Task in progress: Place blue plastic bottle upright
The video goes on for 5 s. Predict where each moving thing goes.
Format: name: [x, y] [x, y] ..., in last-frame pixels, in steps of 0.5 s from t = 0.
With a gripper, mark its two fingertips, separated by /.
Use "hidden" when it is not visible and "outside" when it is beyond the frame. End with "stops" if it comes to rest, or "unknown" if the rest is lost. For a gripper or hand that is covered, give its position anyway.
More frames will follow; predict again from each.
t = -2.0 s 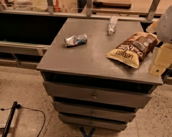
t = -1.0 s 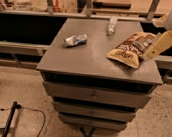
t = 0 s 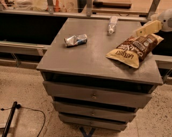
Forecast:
clear plastic bottle with white cap: [113, 25] [113, 25] [113, 25] [113, 25] [113, 25] [113, 25] [113, 25] [113, 25] [111, 24] [107, 22] [105, 20]
robot gripper with yellow fingers: [134, 34]/[145, 24] [128, 27]/[138, 23] [124, 23]/[133, 20] [116, 22]/[124, 19] [107, 21]/[116, 18] [103, 27]/[112, 23] [101, 30]/[111, 25] [97, 30]/[109, 25] [98, 29]/[109, 24] [102, 28]/[109, 24] [103, 25]/[108, 23]

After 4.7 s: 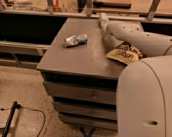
clear plastic bottle with white cap: [104, 21] [105, 20] [104, 19] [105, 19] [105, 20] [105, 20] [105, 20] [105, 20] [103, 19] [100, 19] [99, 18]
robot gripper with yellow fingers: [103, 27]/[108, 24] [103, 24]/[107, 23] [106, 24]/[109, 22] [107, 23]/[111, 22] [103, 24]/[110, 21] [95, 24]/[110, 21] [92, 25]/[109, 21] [91, 25]/[108, 21] [94, 24]/[107, 21] [99, 22]/[106, 20] [101, 22]/[105, 20]

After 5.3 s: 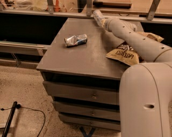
clear plastic bottle with white cap: [100, 18] [98, 19] [99, 19] [99, 19] [99, 19] [99, 19] [99, 19] [99, 19] [98, 19] [99, 19] [103, 19]
robot gripper with yellow fingers: [102, 22]/[106, 21] [104, 24]/[107, 21] [104, 24]/[107, 21] [98, 25]/[109, 21] [93, 26]/[110, 21] [92, 26]/[109, 21] [92, 26]/[109, 21] [94, 25]/[108, 21] [97, 24]/[106, 20] [101, 22]/[106, 19] [105, 20]/[110, 18]

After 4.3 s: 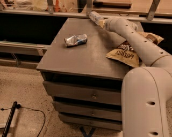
clear plastic bottle with white cap: [97, 19] [102, 19] [107, 19] [111, 17] [114, 10] [116, 2] [122, 0] [120, 0] [114, 12] [113, 23] [112, 26]
robot gripper with yellow fingers: [99, 23]/[105, 20] [104, 21]/[108, 18] [108, 19]/[112, 16] [112, 16]/[115, 13] [116, 9]/[119, 7] [119, 2]/[123, 2] [125, 0]/[128, 0] [123, 0]/[127, 0] [117, 0]/[120, 0] [113, 4]/[116, 3] [111, 6]/[114, 3]

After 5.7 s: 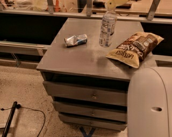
clear plastic bottle with white cap: [108, 28] [105, 27] [105, 26] [106, 27] [106, 28] [105, 30] [104, 32] [104, 32] [103, 31] [102, 30] [106, 30]
robot gripper with yellow fingers: [106, 6]/[109, 4] [103, 5]/[106, 3] [103, 6]/[106, 4] [104, 8]/[107, 6] [104, 10]/[107, 7] [103, 12]/[106, 9] [102, 16]/[105, 13] [101, 17]/[105, 13] [100, 21]/[107, 14] [99, 25]/[110, 15] [102, 23]/[112, 14]

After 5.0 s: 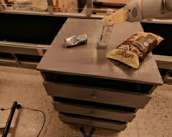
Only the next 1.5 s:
robot gripper with yellow fingers: [102, 23]/[112, 14] [112, 20]/[120, 14] [117, 19]/[125, 13] [120, 19]/[127, 13]

